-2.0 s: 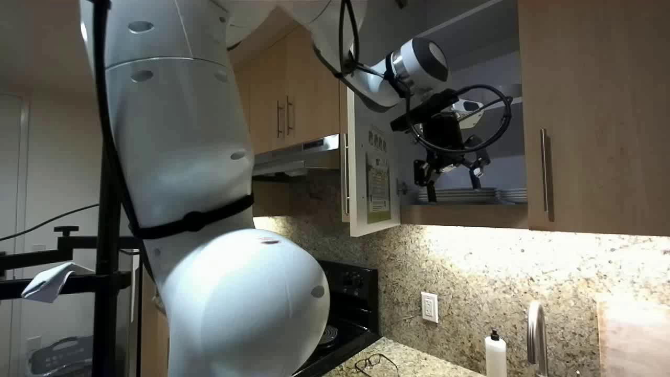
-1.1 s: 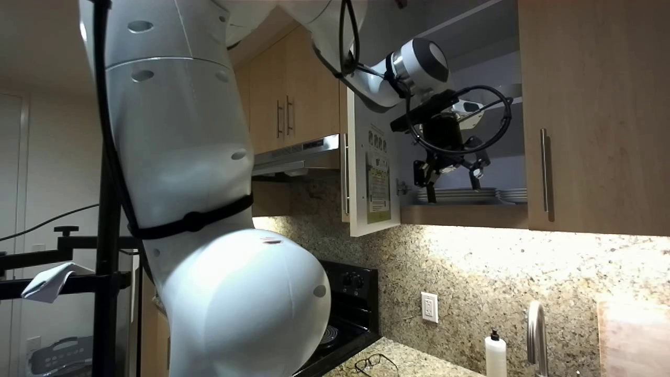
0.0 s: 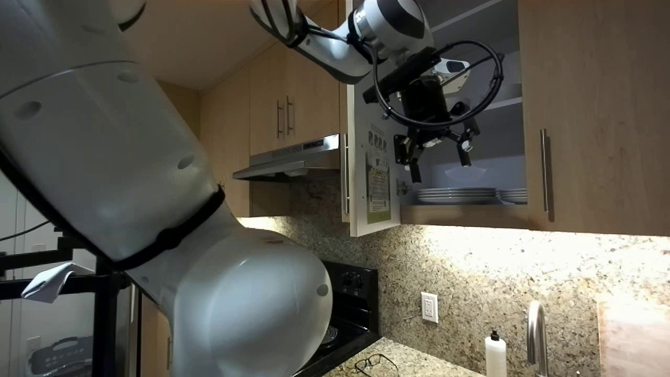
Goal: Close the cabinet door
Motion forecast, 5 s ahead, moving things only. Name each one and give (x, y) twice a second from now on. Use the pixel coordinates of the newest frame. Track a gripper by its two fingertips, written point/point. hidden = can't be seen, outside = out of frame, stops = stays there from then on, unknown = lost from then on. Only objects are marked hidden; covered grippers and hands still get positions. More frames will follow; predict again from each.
gripper: (465, 166)/(420, 182) (446, 136)/(399, 158) (423, 112)/(377, 137) (395, 104)/(353, 130) (379, 111)/(350, 127) (361, 125)/(354, 128) (339, 115)/(336, 117) (332, 118)/(329, 120) (318, 122)/(315, 124) (322, 121)/(320, 123) (343, 114)/(341, 116)

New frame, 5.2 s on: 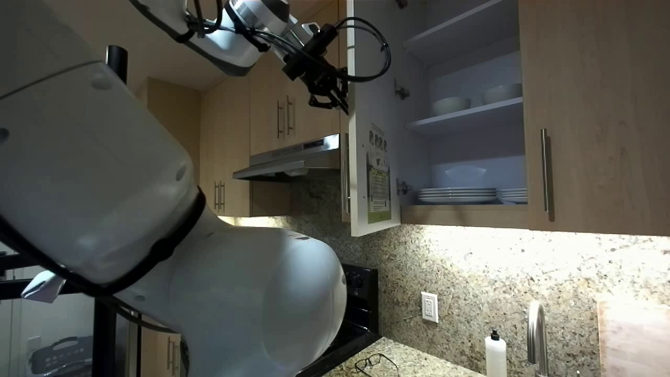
wooden cabinet door with metal handle: (374, 115) (383, 115) (393, 115) (411, 115) (422, 115) (430, 115) (440, 115) (448, 115) (453, 115) stops
gripper: (351, 111)/(350, 113) (367, 108)/(365, 110) (388, 102)/(386, 104) (417, 96)/(415, 98) (432, 100)/(430, 102) (444, 101)/(442, 103) (462, 103)/(460, 104) (482, 104)/(480, 105) (495, 103)/(493, 104) (499, 104)/(496, 106) (496, 112)/(494, 113)

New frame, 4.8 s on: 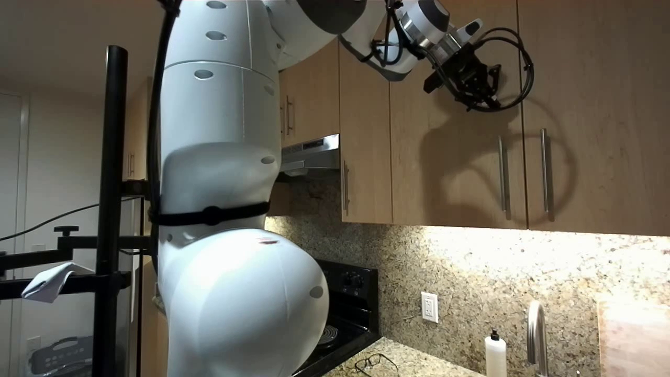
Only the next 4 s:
gripper: (499, 107)/(496, 109) (489, 127)/(487, 129) (473, 155)/(470, 156) (459, 189)/(456, 190) (445, 211)/(442, 211) (430, 220)/(427, 220) (421, 221)/(418, 221) (454, 221)/(439, 221) (512, 238)/(453, 237)

